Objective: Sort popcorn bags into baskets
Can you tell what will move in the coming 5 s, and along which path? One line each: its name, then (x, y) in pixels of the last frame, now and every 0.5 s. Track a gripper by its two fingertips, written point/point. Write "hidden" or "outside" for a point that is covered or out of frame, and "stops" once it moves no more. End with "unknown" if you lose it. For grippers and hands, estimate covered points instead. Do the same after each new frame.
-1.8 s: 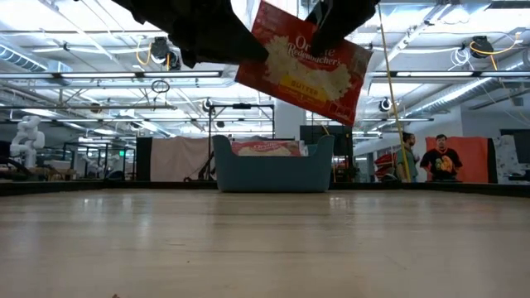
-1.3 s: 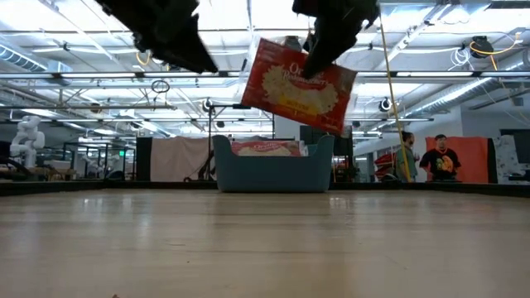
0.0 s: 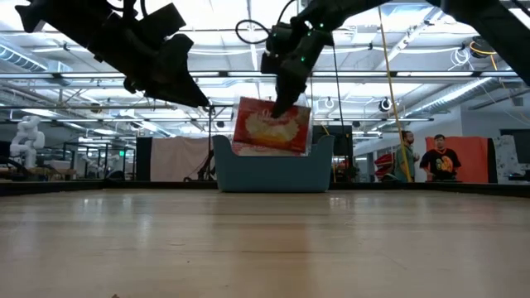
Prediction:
red popcorn bag: (272, 126) (272, 135) (271, 144) (270, 151) stops
robot's left gripper: (200, 104)/(209, 103) (201, 104)/(210, 102) (203, 103)/(211, 101) (214, 90)/(221, 88) (222, 46)/(227, 41) (231, 42)/(233, 38) (224, 56)/(224, 55) (201, 78)/(201, 78) (183, 86)/(183, 86) (169, 88)/(169, 88) (168, 90)/(168, 89)
robot's right gripper: (275, 116)/(275, 116) (270, 119)/(270, 120) (271, 113)/(270, 114) (283, 61)/(282, 64) (304, 27)/(303, 28) (333, 43)/(333, 43) (348, 59)/(348, 59) (359, 70)/(359, 70) (370, 81)/(370, 81) (378, 82)/(378, 82) (390, 93)/(390, 93)

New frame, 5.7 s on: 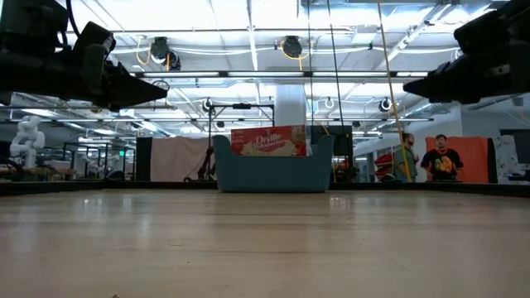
robot's left gripper: (168, 93)/(168, 93) (168, 93)/(168, 93) (168, 92)/(168, 92) (163, 82)/(163, 82) (146, 71)/(146, 71) (134, 71)/(134, 70) (133, 79)/(133, 79) (127, 73)/(127, 73) (129, 73)/(129, 73) (130, 70)/(128, 68) (130, 69)/(128, 67)
robot's right gripper: (406, 87)/(406, 87) (423, 73)/(423, 73) (424, 79)/(424, 79) stops

